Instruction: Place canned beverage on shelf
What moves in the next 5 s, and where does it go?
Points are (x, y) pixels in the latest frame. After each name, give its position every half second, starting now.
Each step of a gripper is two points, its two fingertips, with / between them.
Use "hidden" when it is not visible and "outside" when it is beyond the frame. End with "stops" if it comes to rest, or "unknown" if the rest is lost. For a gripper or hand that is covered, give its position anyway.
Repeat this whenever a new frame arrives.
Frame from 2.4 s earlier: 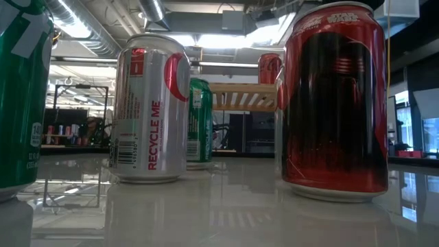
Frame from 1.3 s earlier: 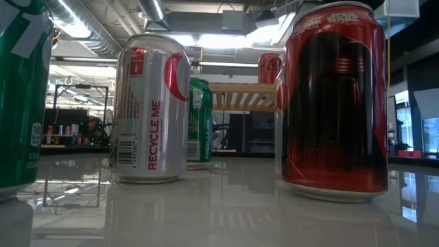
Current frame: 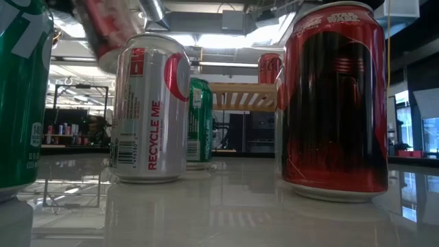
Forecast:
silver and red soda can: (108, 25) (145, 11) (163, 18) (156, 50) (153, 55) (151, 59) (151, 61) (151, 63) hidden hidden hidden
robot's left gripper: (86, 22)/outside outside (156, 19)/(170, 2) (144, 47)/(158, 36) (141, 49)/(156, 39) (142, 50)/(159, 41) (147, 54)/(164, 45) (148, 55)/(165, 46) (151, 56)/(168, 46) stops

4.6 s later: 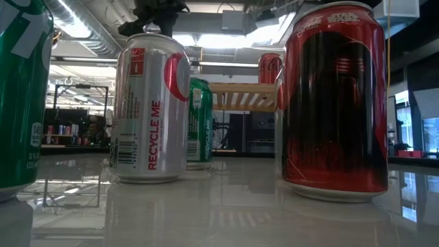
robot's left gripper: (151, 56)/(169, 46) (151, 56)/(169, 46) (150, 57)/(168, 48) (150, 57)/(168, 48) (149, 58)/(170, 47) (162, 57)/(181, 44) (162, 56)/(182, 44) (162, 56)/(181, 44) (164, 55)/(178, 45) (166, 54)/(176, 45) (165, 56)/(174, 45)

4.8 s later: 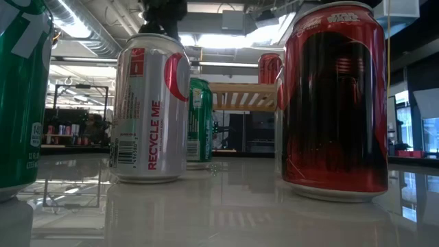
robot's left gripper: (167, 54)/(175, 44) (166, 56)/(173, 45) (161, 56)/(165, 45) (161, 57)/(165, 45) (161, 57)/(166, 45) (157, 59)/(164, 52) (157, 59)/(164, 53) (159, 59)/(166, 52) (164, 57)/(173, 49) (168, 55)/(179, 46) (168, 55)/(178, 45)

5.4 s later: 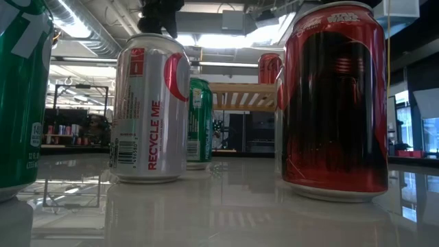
robot's left gripper: (165, 49)/(175, 39) (155, 27)/(164, 13) outside outside outside outside outside outside outside (203, 2)/outside (193, 30)/outside
robot's right gripper: (316, 38)/(298, 56) (315, 37)/(298, 56) outside/(289, 17) outside outside outside outside outside/(293, 14) (396, 18)/(295, 45) (372, 32)/(305, 50) (354, 29)/(301, 56)

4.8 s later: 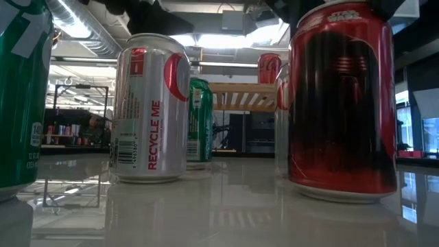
red Star Wars Coca-Cola can: (342, 104) (327, 101) (330, 98) (333, 97) (335, 97) (336, 99) (337, 102) (337, 101) (337, 101) (337, 101) (331, 100)
robot's right gripper: (366, 30)/(304, 52) (337, 23)/(300, 57) (332, 9)/(296, 52) (332, 7)/(296, 51) (330, 8)/(295, 51) outside/(288, 60) outside/(285, 48) outside/(283, 45) (398, 23)/(290, 61) (383, 30)/(297, 61) (362, 31)/(294, 67)

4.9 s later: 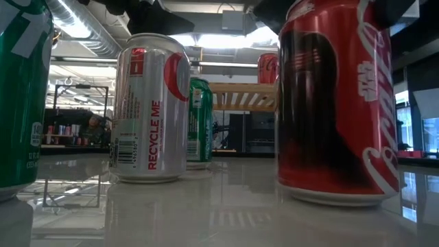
red Star Wars Coca-Cola can: (337, 100) (309, 100) (307, 100) (307, 101) (308, 101) (308, 101) (309, 102) (310, 102) stops
robot's left gripper: (194, 27)/outside (194, 27)/outside (194, 27)/outside (194, 21)/outside (174, 30)/outside (160, 39)/(151, 8) stops
robot's right gripper: (373, 28)/(296, 64) (316, 40)/(290, 74) (315, 37)/(290, 74) (316, 37)/(289, 74) (317, 37)/(289, 73) (318, 38)/(289, 74) (325, 34)/(287, 77) (322, 35)/(287, 76) (314, 21)/(280, 71) (318, 45)/(282, 86) (322, 43)/(286, 84)

